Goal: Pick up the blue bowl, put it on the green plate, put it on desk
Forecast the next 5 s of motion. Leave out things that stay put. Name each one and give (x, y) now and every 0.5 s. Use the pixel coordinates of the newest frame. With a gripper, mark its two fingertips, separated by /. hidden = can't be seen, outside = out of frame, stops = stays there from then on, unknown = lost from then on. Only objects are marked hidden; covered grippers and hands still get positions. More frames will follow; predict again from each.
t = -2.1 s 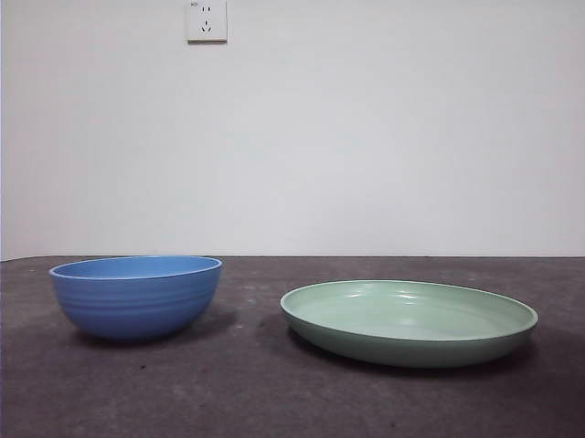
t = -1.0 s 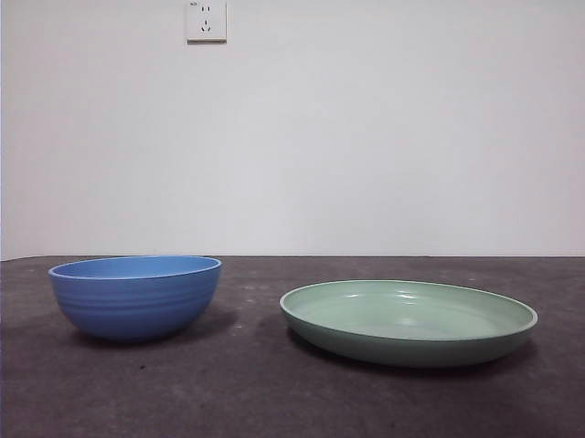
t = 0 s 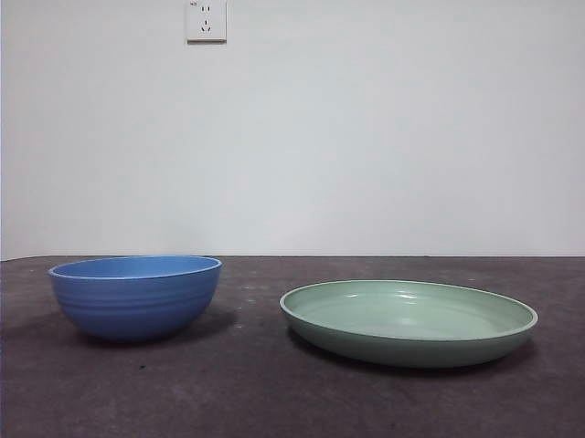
blue bowl: (135, 297) (135, 297) (135, 297) (135, 297) (135, 297) (135, 297) (145, 272) (263, 213) (379, 242) (399, 287) (399, 294)
left gripper: outside outside outside (0, 89)/(43, 56) (4, 230)/(79, 199) (35, 298)/(93, 278) (66, 272)/(88, 267) (191, 212)/(205, 211) (304, 235)/(316, 233) (313, 264)/(353, 257) (298, 256)/(384, 242)

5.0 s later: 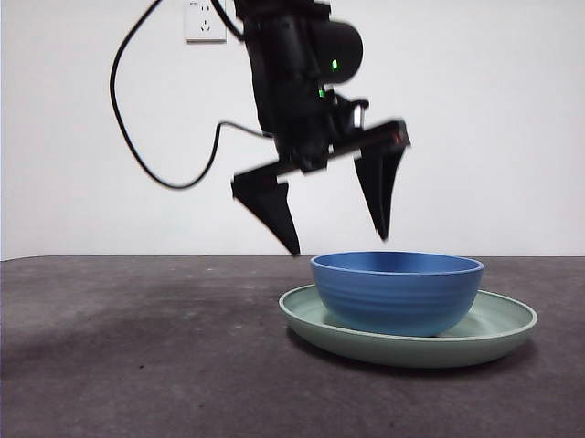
blue bowl: (399, 295) (399, 295) (399, 295) (399, 295) (399, 295) (399, 295) (399, 295) (399, 295) (399, 295) (394, 293) (363, 263)
green plate: (409, 323) (409, 323) (409, 323) (409, 323) (409, 323) (409, 323) (409, 323) (409, 323) (409, 323) (405, 323) (375, 294)
left gripper: (297, 255)/(385, 241) (248, 114)/(332, 75) (71, 22)/(151, 0) outside outside outside outside outside outside outside outside
right gripper: outside outside outside outside (548, 87)/(583, 125) (522, 210)/(577, 243) (499, 281)/(557, 308) (501, 302)/(536, 316) (500, 318)/(531, 329) (494, 325)/(522, 330) (468, 293)/(488, 290)

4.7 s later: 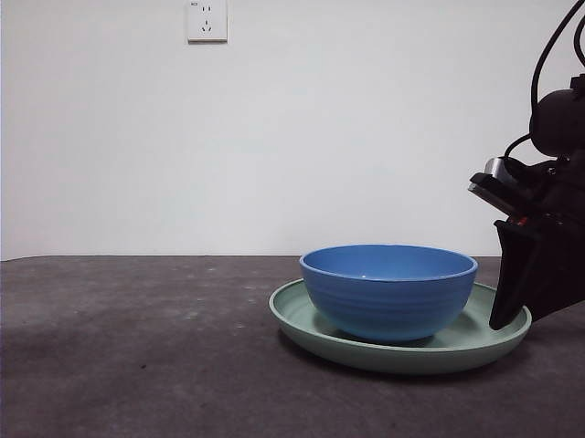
blue bowl: (388, 292) (340, 240) (294, 275) (269, 298) (272, 301) stops
green plate: (400, 324) (352, 270) (305, 306) (277, 329) stops
right gripper: (495, 328)/(516, 327) (444, 264)/(464, 260) (405, 296)/(424, 291) (375, 311)/(410, 318) (394, 200)/(467, 240) outside outside outside outside outside outside

